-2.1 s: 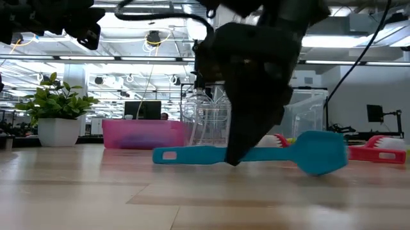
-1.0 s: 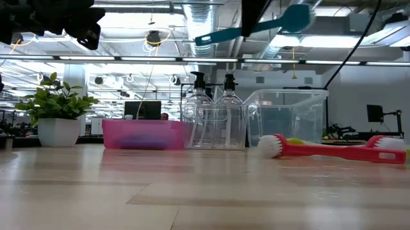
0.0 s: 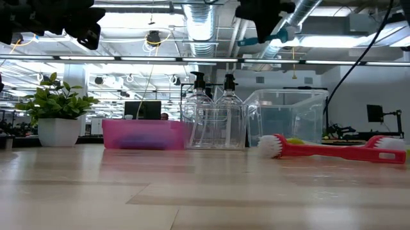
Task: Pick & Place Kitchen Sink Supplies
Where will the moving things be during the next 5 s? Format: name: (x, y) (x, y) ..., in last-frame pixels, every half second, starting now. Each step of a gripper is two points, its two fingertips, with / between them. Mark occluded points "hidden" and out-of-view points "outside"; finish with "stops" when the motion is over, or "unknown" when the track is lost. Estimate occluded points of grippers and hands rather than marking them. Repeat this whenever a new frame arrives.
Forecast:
teal dish brush: (266, 38) (286, 69) hidden hidden hidden hidden hidden hidden hidden hidden hidden
robot's right gripper: (262, 43)/(263, 42) (282, 75)/(283, 74) (278, 79)/(280, 77) (278, 78)/(281, 77) (277, 78)/(280, 76) (273, 60)/(275, 58) (283, 25)/(284, 26) (320, 83)/(319, 83) (304, 131)/(304, 130) (307, 151)/(305, 145) (303, 134)/(300, 132)

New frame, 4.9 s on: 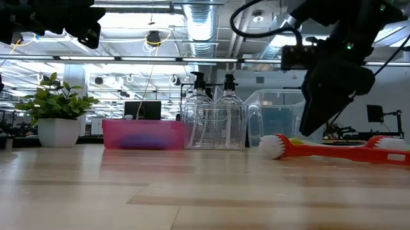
red dish brush: (336, 150) (336, 150) (335, 150) (332, 151) (314, 131) (283, 82) (259, 38) (274, 61) (286, 80) (287, 86) (293, 117)
robot's right gripper: (303, 136)/(300, 133) (308, 154)/(303, 150) (308, 189)/(304, 182) (292, 165)/(292, 165) (281, 152)/(280, 152) (245, 77)/(245, 77) (230, 39)/(230, 39) (256, 65)/(257, 65) (269, 87)/(270, 87) (267, 88)/(268, 87) (264, 90)/(270, 87)

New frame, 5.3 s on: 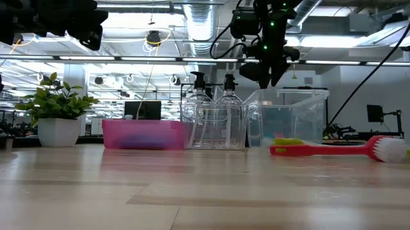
red dish brush: (338, 149) (338, 149) (338, 149) (338, 149) (338, 149) (338, 149) (338, 149) (338, 149) (338, 149) (337, 149) (332, 139)
robot's right gripper: (262, 91)/(271, 86) (262, 91)/(270, 87) (280, 77)/(284, 73) (306, 68)/(307, 65) (335, 121)/(336, 117) (324, 124)/(325, 120) (324, 136)/(323, 132) (324, 148)/(324, 145) (332, 162)/(331, 159) (333, 162)/(333, 161) (337, 159)/(337, 158)

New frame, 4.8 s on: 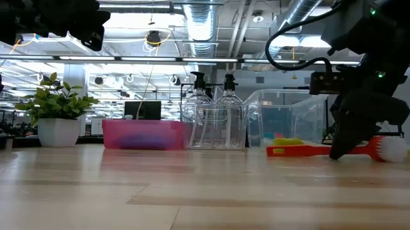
red dish brush: (337, 149) (325, 128) (288, 61) (269, 42) (263, 54) (275, 68) (282, 96) (283, 127) (285, 134) (288, 141) (288, 141)
robot's right gripper: (335, 162)/(335, 161) (325, 138)/(324, 138) (284, 69)/(284, 70) (268, 30)/(267, 31) (259, 55)/(259, 55) (270, 71)/(271, 71) (276, 79)/(278, 78) (280, 81)/(285, 79) (283, 79)/(289, 76) (277, 64)/(279, 60) (299, 64)/(298, 61)

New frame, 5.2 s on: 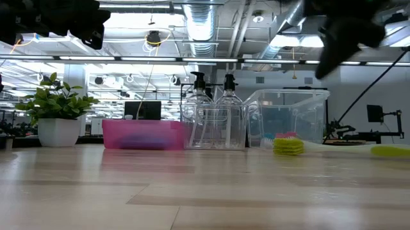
yellow and white scrub brush: (349, 149) (349, 149) (349, 149) (349, 148) (347, 146) (347, 146) (337, 135) (311, 39) (308, 10) (301, 21) (292, 35)
robot's right gripper: (316, 76)/(314, 73) (349, 136)/(349, 134) (347, 138)/(347, 137) (342, 139)/(344, 137) (350, 164)/(352, 163) (350, 165)/(351, 164) (340, 151)/(339, 151) (292, 44)/(290, 47) outside/(283, 0) (274, 14)/(276, 14) (269, 24)/(272, 24)

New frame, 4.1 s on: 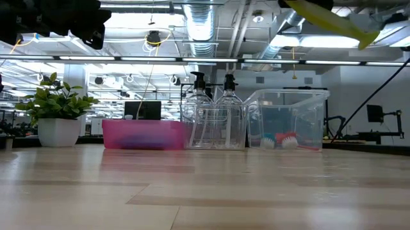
yellow and white scrub brush: (309, 9) (299, 23) (290, 38) (281, 52) (286, 68) (289, 92) (288, 132) stops
robot's left gripper: (110, 15)/(100, 7) (110, 14)/(100, 6) (110, 12)/(100, 4) (111, 8)/(101, 0) (111, 7)/outside (111, 6)/outside (111, 6)/outside (111, 6)/outside (111, 3)/outside outside outside
robot's right gripper: outside (276, 15)/(278, 15) (270, 28)/(272, 27) (273, 52)/(276, 52) (279, 71)/(282, 71) (280, 78)/(283, 78) (277, 79)/(283, 79) (276, 79)/(284, 78) (258, 73)/(264, 73) (260, 53)/(264, 55) (303, 48)/(302, 53)

